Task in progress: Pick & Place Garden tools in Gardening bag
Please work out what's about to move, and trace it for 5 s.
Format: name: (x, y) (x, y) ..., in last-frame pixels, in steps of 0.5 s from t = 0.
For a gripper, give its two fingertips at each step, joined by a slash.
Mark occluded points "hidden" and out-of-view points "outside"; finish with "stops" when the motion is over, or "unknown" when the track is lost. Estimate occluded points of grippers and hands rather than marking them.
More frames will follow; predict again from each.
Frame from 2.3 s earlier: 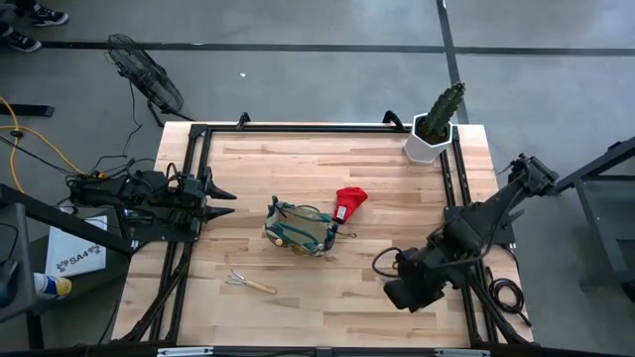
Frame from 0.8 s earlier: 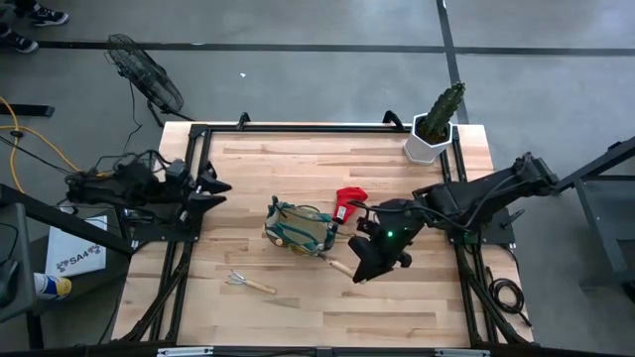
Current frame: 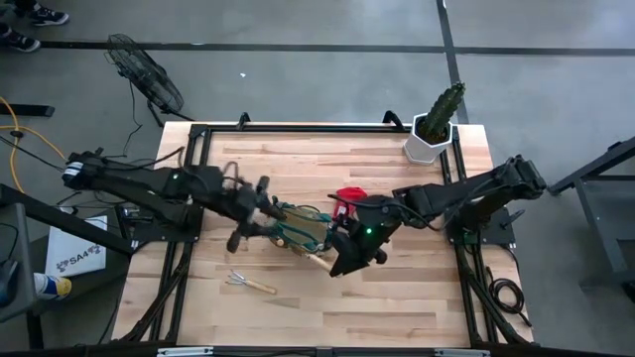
wooden-handled garden trowel: (317, 261) (314, 248) (313, 246) (313, 246) (313, 246) (313, 246) (311, 238) (311, 225) (320, 217) (334, 211) (339, 202)
robot's left gripper: (287, 223)/(282, 236) (311, 242)/(305, 254) (320, 240)/(314, 252) (323, 243)/(318, 255) (319, 249)/(317, 253) (319, 248)/(317, 253) (311, 234)/(310, 239) (322, 223)/(321, 229) (324, 216)/(323, 222) (342, 212)/(341, 218) (347, 201)/(347, 206)
robot's right gripper: (332, 276)/(334, 276) (330, 266)/(332, 266) (328, 263)/(331, 263) (328, 263)/(331, 263) (328, 262)/(331, 262) (330, 254)/(334, 254) (355, 222)/(359, 219) (348, 214)/(349, 207) (365, 191)/(366, 184) (359, 207)/(358, 198) (362, 202)/(362, 184)

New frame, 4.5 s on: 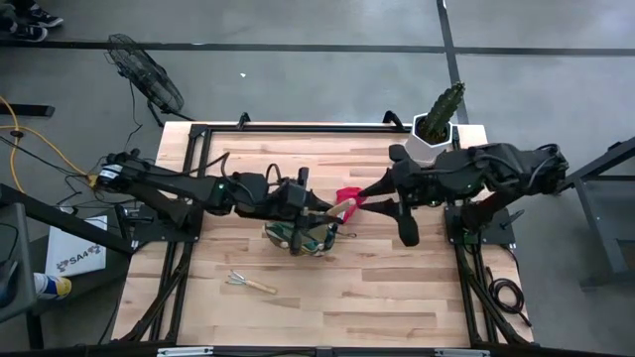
wooden-handled garden trowel: (334, 211) (339, 202) (341, 199) (341, 197) (340, 197) (340, 198) (341, 200) (342, 200) (343, 201) (337, 213) (322, 226)
robot's left gripper: (342, 212)/(341, 218) (347, 201)/(347, 206) (345, 199)/(346, 204) (345, 198)/(345, 203) (344, 198)/(345, 203) (344, 199)/(344, 203) (344, 199)/(344, 204) (344, 197)/(345, 206) (335, 198)/(336, 207) (304, 182)/(305, 191) (280, 175)/(281, 184)
robot's right gripper: (359, 207)/(358, 198) (362, 202)/(362, 184) (358, 198)/(357, 181) (350, 200)/(348, 184) (350, 194)/(349, 184) (351, 194)/(350, 188) (351, 196)/(351, 191) (352, 196)/(351, 191) (355, 194)/(355, 190) (349, 204)/(349, 200) (322, 227)/(323, 223)

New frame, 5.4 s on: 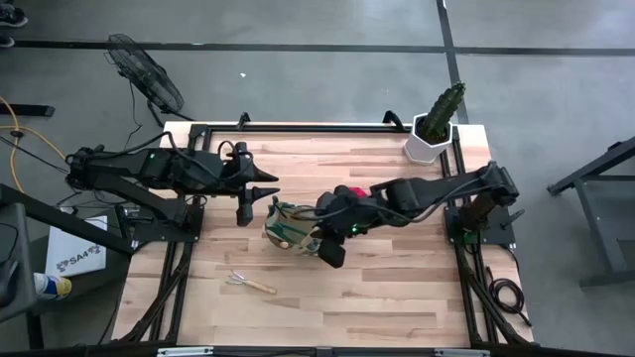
wooden-handled garden trowel: (310, 237) (303, 241) (302, 242) (301, 246) (298, 249) (297, 249) (298, 251) (300, 258) stops
robot's right gripper: (313, 235)/(314, 231) (313, 231)/(315, 227) (316, 234)/(317, 231) (313, 236)/(315, 232) (309, 242)/(311, 239) (307, 241)/(309, 238) (304, 250)/(305, 244) (307, 258)/(308, 250) (312, 251)/(312, 243) (346, 212)/(348, 204) (351, 196)/(354, 189)

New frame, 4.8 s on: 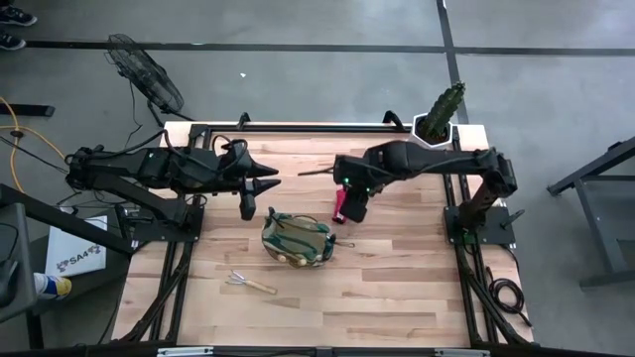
red gardening gloves: (348, 203) (348, 203) (348, 203) (348, 203) (348, 204) (347, 204) (347, 205) (348, 206) (348, 199) (327, 190) (300, 203)
robot's left gripper: (279, 172)/(281, 180) (272, 170)/(275, 178) (256, 164)/(259, 172) (250, 172)/(251, 180) (248, 178)/(250, 186) (248, 169)/(251, 177) (247, 165)/(250, 173) (247, 165)/(250, 173) (246, 165)/(249, 172) (243, 165)/(245, 173) (244, 172)/(245, 180)
robot's right gripper: (350, 198)/(354, 191) (351, 200)/(352, 192) (354, 206)/(354, 199) (353, 205)/(350, 196) (352, 209)/(343, 194) (355, 212)/(347, 197) (352, 211)/(350, 200) (348, 220)/(349, 218) (353, 206)/(354, 205) (331, 191)/(332, 189) (297, 211)/(298, 210)

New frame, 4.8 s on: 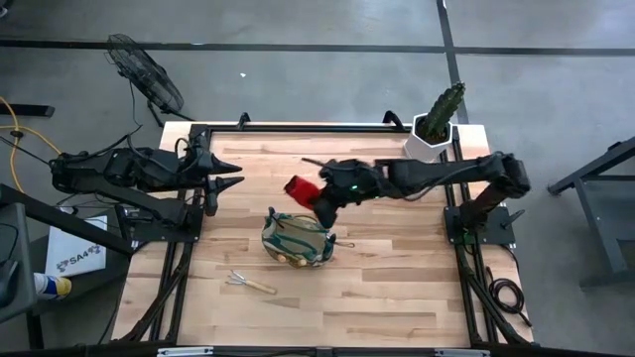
red gardening gloves: (305, 193) (294, 218) (293, 230) (296, 232) (298, 231) (298, 230) (298, 231) (297, 233) (301, 237) stops
robot's left gripper: (243, 170)/(245, 178) (244, 176)/(245, 184) (244, 178)/(245, 186) (244, 180)/(245, 188) stops
robot's right gripper: (309, 200)/(310, 199) (293, 224)/(294, 223) (293, 238)/(294, 237) (303, 237)/(304, 236) (303, 237)/(304, 235) (300, 236)/(305, 225) (300, 241)/(304, 229) (299, 239)/(304, 227) (305, 241)/(311, 227) (304, 225)/(311, 212) (327, 223)/(339, 213)

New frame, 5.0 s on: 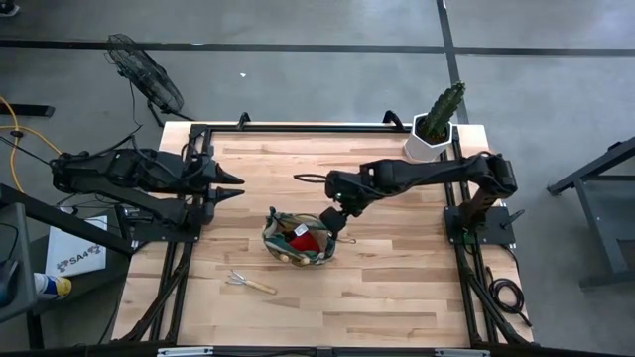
wooden-handled garden trowel: (303, 261) (303, 261) (303, 261) (303, 261) (303, 261) (303, 261) (303, 261) (303, 261) (305, 257) (308, 254) (312, 251)
robot's left gripper: (245, 183)/(245, 191) (251, 187)/(252, 195) (262, 181)/(263, 188) (262, 179)/(262, 179) (265, 191)/(265, 191) (272, 199)/(272, 199) (278, 208)/(278, 208) (279, 213)/(279, 213) (276, 222)/(276, 222) (270, 229)/(270, 229) (265, 247)/(265, 247)
robot's right gripper: (329, 223)/(341, 213) (355, 237)/(363, 228) (368, 247)/(368, 247) (373, 270)/(373, 270) (354, 274)/(354, 274) (342, 278)/(342, 278) (320, 277)/(320, 277) (316, 266)/(316, 266) (321, 259)/(321, 259) (325, 252)/(325, 252) (327, 244)/(327, 244)

